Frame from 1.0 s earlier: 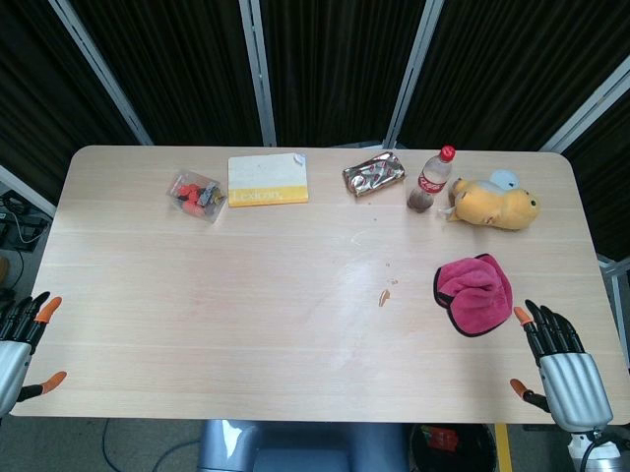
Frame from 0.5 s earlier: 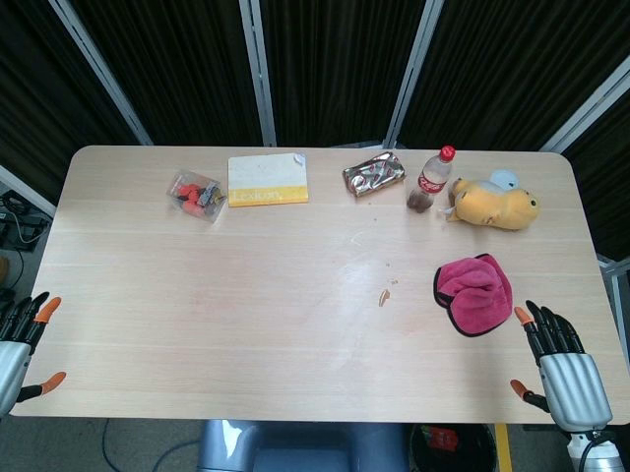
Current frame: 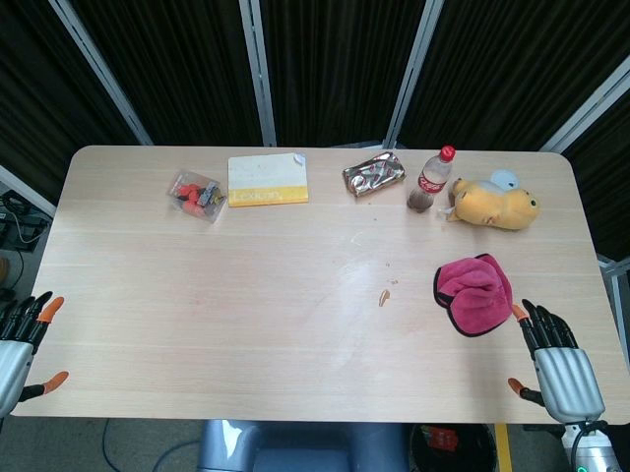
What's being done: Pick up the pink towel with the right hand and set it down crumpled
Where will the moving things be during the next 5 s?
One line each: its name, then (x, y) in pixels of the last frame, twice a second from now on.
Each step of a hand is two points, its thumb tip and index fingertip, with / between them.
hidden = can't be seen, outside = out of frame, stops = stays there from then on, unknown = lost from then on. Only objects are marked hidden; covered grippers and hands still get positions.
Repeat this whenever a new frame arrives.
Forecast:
pink towel: (474, 294) (474, 294) (474, 294) (474, 294) (469, 293) (433, 293) (370, 319) (358, 323) (411, 300) (471, 285) (449, 280)
right robot hand: (510, 380)/(513, 306) (498, 334)/(499, 269) (501, 318)/(504, 264) (494, 310)/(499, 262) (479, 302)/(485, 262) (440, 303)/(443, 274) (375, 335)/(371, 305) (367, 336)/(364, 307) (424, 311)/(425, 281) (484, 296)/(489, 265) (460, 288)/(463, 261)

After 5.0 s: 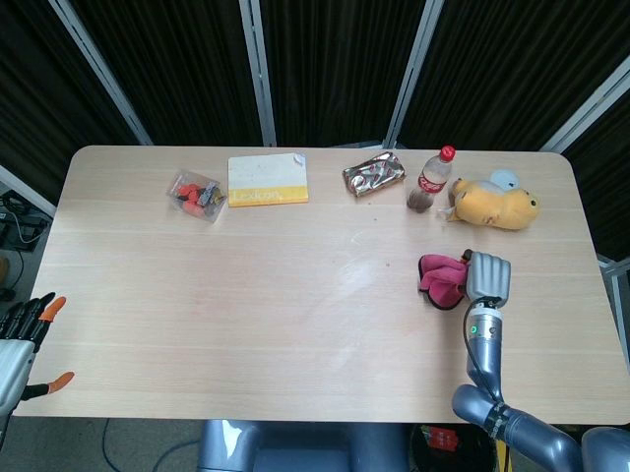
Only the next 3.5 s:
pink towel: (449, 280) (422, 275) (358, 296) (392, 282) (434, 279) (437, 291) stops
right robot hand: (460, 288)/(463, 261) (419, 283)/(423, 256) (362, 310)/(359, 280) (407, 296)/(404, 264) (446, 298)/(447, 263) (453, 306)/(460, 244) (484, 341)/(493, 269) (515, 376)/(525, 302)

